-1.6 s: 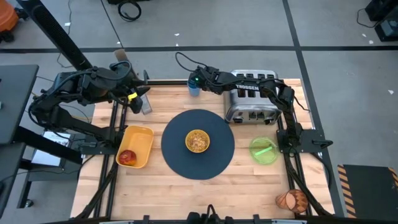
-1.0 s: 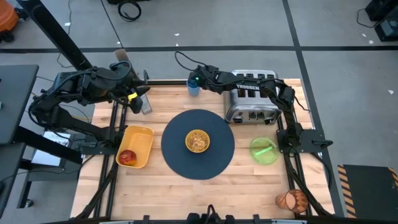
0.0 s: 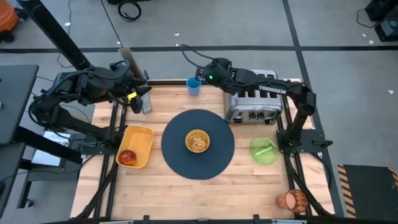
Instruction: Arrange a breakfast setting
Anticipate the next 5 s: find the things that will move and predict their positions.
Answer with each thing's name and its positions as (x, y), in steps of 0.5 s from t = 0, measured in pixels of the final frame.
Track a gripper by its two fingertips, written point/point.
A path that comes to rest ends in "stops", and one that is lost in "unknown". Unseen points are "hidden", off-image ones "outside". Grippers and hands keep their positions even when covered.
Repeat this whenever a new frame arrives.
cereal box: (136, 83) (147, 82) (159, 81) (163, 83) (165, 85) stops
spoon with lavender handle: hidden hidden (215, 133) (222, 135) (230, 139) (234, 140) (230, 138) (226, 136) stops
robot's left gripper: (148, 83)/(152, 88) (152, 91)/(154, 98) (151, 101)/(153, 108) (153, 116)/(154, 123) (147, 115)/(150, 122) (151, 115)/(155, 120) stops
robot's right gripper: (207, 72)/(209, 72) (208, 102)/(209, 102) (216, 124)/(217, 124) (221, 134)/(223, 133) (231, 140)/(232, 139) (236, 137)/(237, 136) (236, 134)/(237, 134) (227, 128)/(228, 128) (225, 138)/(227, 138) (227, 147)/(228, 147) (225, 149)/(225, 149)

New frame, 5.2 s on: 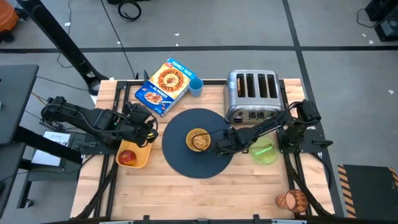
robot's right gripper: (225, 150)/(225, 150) (224, 144)/(228, 144) (224, 137)/(229, 138) (226, 136)/(228, 137) (224, 138)/(226, 138) (222, 138)/(225, 138) (222, 139)/(225, 139) (224, 138)/(227, 138) (221, 140)/(225, 140) stops

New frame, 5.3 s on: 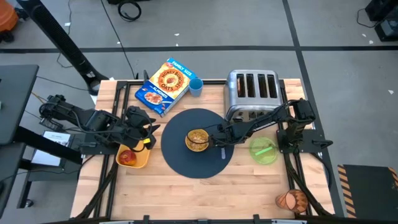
translucent green plate: (264, 151) (264, 151) (264, 151) (264, 151) (264, 151) (264, 151) (263, 150) (257, 148) (241, 155) (221, 158) (201, 161)
robot's left gripper: (157, 120)/(160, 125) (157, 120)/(160, 125) (158, 120)/(161, 125) (165, 136)/(167, 142) (167, 147)/(168, 153) (168, 144)/(169, 151) (166, 143)/(167, 150) (165, 143)/(166, 150) (163, 145)/(163, 152) (155, 151)/(156, 158) (151, 154)/(151, 161)
robot's right gripper: (220, 142)/(223, 142) (219, 142)/(224, 142) (224, 139)/(229, 139) (247, 159)/(252, 156) (254, 163)/(257, 160) (256, 161)/(259, 158) (256, 160)/(256, 159) (251, 158)/(251, 158) (240, 167)/(240, 167) (236, 192)/(236, 192) (209, 192)/(209, 192)

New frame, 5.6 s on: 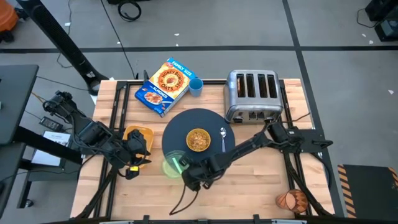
robot's left gripper: (150, 155)/(150, 161) (150, 155)/(150, 162) (150, 155)/(150, 162) (150, 155)/(150, 162) (151, 154)/(151, 161) (151, 155)/(151, 161) (151, 155)/(151, 161) (149, 154)/(149, 160) (155, 148)/(156, 154) (160, 134)/(162, 140) (152, 118)/(155, 126)
robot's right gripper: (189, 173)/(189, 173) (188, 170)/(188, 170) (190, 171)/(188, 169) (185, 171)/(184, 168) (180, 168)/(180, 165) (185, 168)/(185, 165) (183, 168)/(183, 165) (189, 157)/(189, 154) (217, 130)/(218, 127) (234, 103)/(240, 100) (238, 86)/(245, 85)

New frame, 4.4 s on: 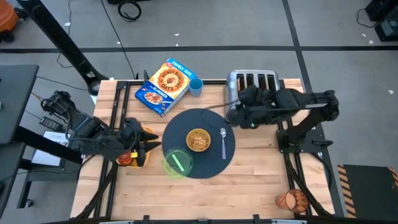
slice of toast: hidden hidden hidden hidden hidden hidden hidden hidden (199, 124) (184, 156) (172, 178)
robot's left gripper: (159, 137)/(161, 143) (153, 120)/(156, 127) (149, 117)/(152, 125) (149, 117)/(152, 125) (149, 117)/(152, 125) (152, 124)/(154, 132) (151, 126)/(153, 134) (144, 125)/(145, 133) (142, 125)/(143, 132) stops
robot's right gripper: (235, 106)/(240, 103) (238, 88)/(245, 87) (235, 85)/(241, 85) (237, 85)/(242, 84) (239, 85)/(241, 84) (240, 83)/(240, 83) (240, 74)/(240, 74) (223, 87)/(223, 87) (200, 125)/(200, 125) (180, 168)/(180, 168) (174, 180)/(174, 180)

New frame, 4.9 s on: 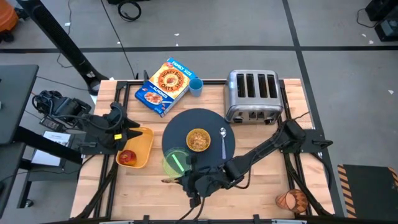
slice of toast: (172, 180) (173, 167) (175, 164) stops
robot's left gripper: (141, 126)/(143, 133) (141, 126)/(142, 134) (140, 126)/(142, 134) (140, 126)/(142, 134) (140, 126)/(142, 134) (141, 129)/(142, 136) (134, 144)/(134, 151) (123, 141)/(125, 148) (120, 145)/(122, 149) (122, 152)/(124, 155) (122, 154)/(124, 157)
robot's right gripper: (175, 181)/(175, 180) (173, 170)/(173, 170) (175, 167)/(175, 166) (175, 163)/(175, 163) (177, 170)/(176, 168) (180, 173)/(178, 168) (178, 170)/(176, 164) (178, 158)/(177, 152) (184, 152)/(185, 145) stops

